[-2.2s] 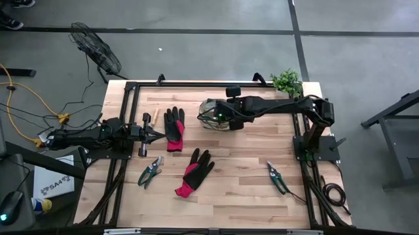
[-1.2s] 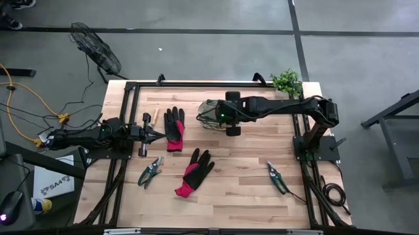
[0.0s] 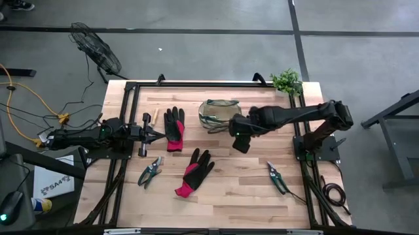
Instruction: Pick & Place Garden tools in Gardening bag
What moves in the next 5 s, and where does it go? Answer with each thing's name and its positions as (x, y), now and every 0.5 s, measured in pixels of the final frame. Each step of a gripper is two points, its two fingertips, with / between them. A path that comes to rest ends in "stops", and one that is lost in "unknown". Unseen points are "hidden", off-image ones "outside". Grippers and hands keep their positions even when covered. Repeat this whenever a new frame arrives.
green garden snips with wrist strap: (278, 178) (278, 178) (278, 178) (278, 178) (278, 178) (278, 178) (278, 178) (277, 178) (276, 178) (270, 176) (257, 173)
robot's right gripper: (240, 135)/(243, 128) (258, 154)/(264, 149) (273, 174)/(280, 170) (275, 184)/(282, 181) (273, 187)/(280, 184) (272, 186)/(279, 183) (273, 187)/(279, 183) (273, 187)/(278, 184) (274, 186)/(276, 185) (270, 184)/(272, 183) (254, 181)/(255, 180)

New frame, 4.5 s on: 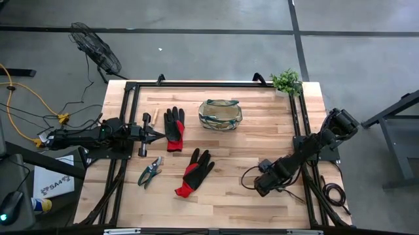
green garden snips with wrist strap: (270, 176) (257, 173) (246, 158) (235, 133) (224, 113) (218, 105) (215, 105) (217, 109) (219, 111) stops
robot's right gripper: (270, 184)/(272, 183) (254, 181)/(255, 180) (251, 168)/(251, 166) (240, 136)/(240, 134) (230, 111)/(230, 109) (219, 102)/(219, 100) (219, 108)/(220, 106) (220, 112)/(220, 110) (226, 114)/(226, 112) stops

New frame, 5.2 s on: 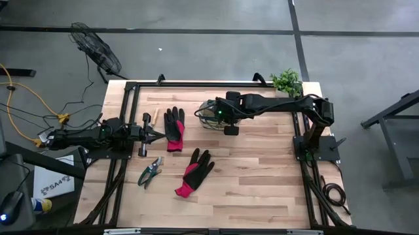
robot's right gripper: (226, 116)/(226, 113) (226, 116)/(226, 113) (226, 116)/(226, 113) (226, 115)/(226, 112) (226, 115)/(226, 112) (226, 116)/(226, 111) (222, 111)/(223, 105) (220, 109)/(221, 103) (207, 122)/(207, 116) (205, 145)/(206, 139) (227, 141)/(229, 135)

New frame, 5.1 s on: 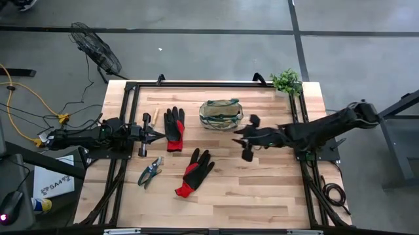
robot's left gripper: (165, 136)/(165, 136) (165, 136)/(165, 136) (165, 136)/(165, 136) (165, 136)/(165, 136) (165, 136)/(165, 136) (166, 129)/(166, 129) (164, 129)/(164, 129) (161, 133)/(161, 133) (159, 137)/(159, 137) (155, 151)/(155, 151) (149, 164)/(149, 164)
robot's right gripper: (231, 140)/(232, 134) (250, 142)/(250, 137) (259, 139)/(259, 133) stops

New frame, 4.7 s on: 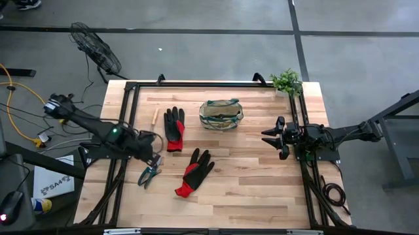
robot's left gripper: (153, 158)/(153, 158) (147, 169)/(148, 169) (146, 174)/(146, 174) (143, 172)/(147, 175) (140, 173)/(145, 176) (140, 173)/(144, 176) (140, 174)/(144, 177) stops

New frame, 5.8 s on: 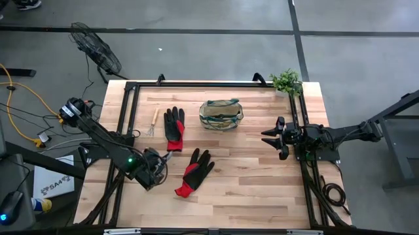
green pruning shears: (159, 166) (166, 161) (174, 150) (182, 129) (192, 105) (210, 97) (218, 98) (223, 99) (222, 103) (220, 106) (219, 108)
robot's left gripper: (152, 168)/(153, 169) (159, 159)/(161, 161) (169, 148)/(170, 150) (176, 129)/(177, 131) (184, 101)/(186, 103) (203, 90)/(205, 92) (216, 89)/(218, 91) (215, 89)/(216, 92) (214, 94)/(215, 96) (212, 100)/(213, 102) (212, 103)/(213, 106)

